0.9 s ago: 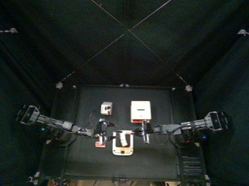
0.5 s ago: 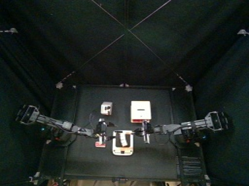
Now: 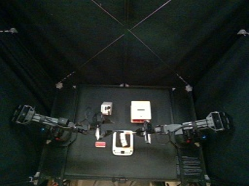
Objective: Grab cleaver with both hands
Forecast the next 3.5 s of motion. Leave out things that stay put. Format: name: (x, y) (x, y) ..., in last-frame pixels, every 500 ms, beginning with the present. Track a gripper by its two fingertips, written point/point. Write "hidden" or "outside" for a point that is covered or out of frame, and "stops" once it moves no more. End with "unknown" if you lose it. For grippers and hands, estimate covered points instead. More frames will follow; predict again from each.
robot's left gripper: (113, 123)/(114, 133) (106, 118)/(110, 127) (108, 124)/(109, 134) (116, 125)/(115, 135) (115, 126)/(114, 135) (119, 126)/(118, 136) (119, 127)/(118, 133) (118, 128)/(117, 133)

